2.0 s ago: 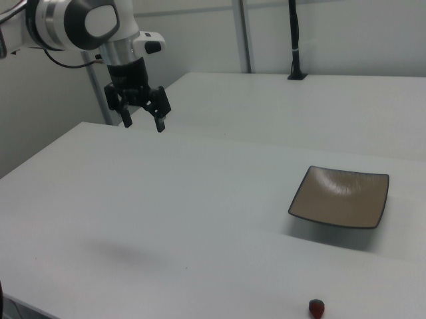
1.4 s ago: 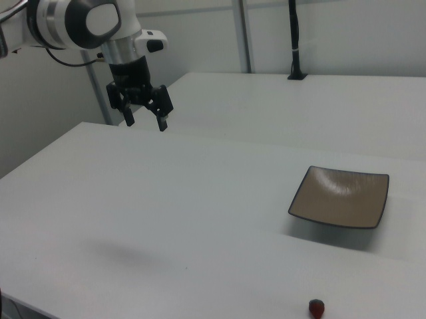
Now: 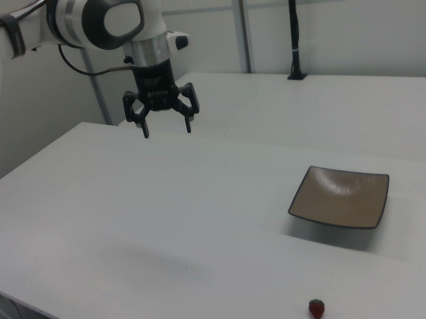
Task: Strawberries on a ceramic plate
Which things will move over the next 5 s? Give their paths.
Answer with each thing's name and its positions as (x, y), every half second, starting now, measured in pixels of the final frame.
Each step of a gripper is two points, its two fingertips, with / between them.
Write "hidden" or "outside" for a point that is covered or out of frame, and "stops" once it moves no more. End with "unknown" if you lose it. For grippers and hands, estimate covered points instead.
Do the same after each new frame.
red strawberry: (317, 309) (317, 309) (317, 309) (317, 309) (317, 309) (317, 309) (317, 309) (317, 309) (317, 308) (319, 299) (322, 281)
gripper: (188, 132)/(149, 136) (195, 136)/(155, 143) (210, 150)/(169, 154) (253, 183)/(210, 183) (290, 229)/(246, 226) (312, 260)/(268, 258) (329, 286)/(285, 284) (339, 303)/(295, 300) (332, 313)/(300, 311) (325, 313)/(310, 312) (334, 286)/(319, 286)

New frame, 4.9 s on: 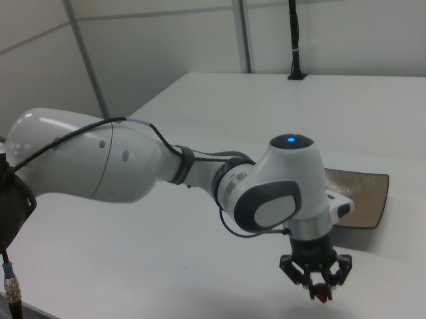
red strawberry: (321, 293) (325, 251) (328, 214) hidden hidden hidden (334, 209) stops
gripper: (331, 297)/(316, 297) (336, 251)/(322, 251) (338, 214)/(325, 212) (344, 200)/(333, 197) (348, 200)/(337, 197) (347, 201)/(333, 197) (352, 192)/(321, 183) (325, 171)/(293, 162) (262, 152)/(227, 141) (188, 130)/(152, 120) (146, 120)/(113, 114)

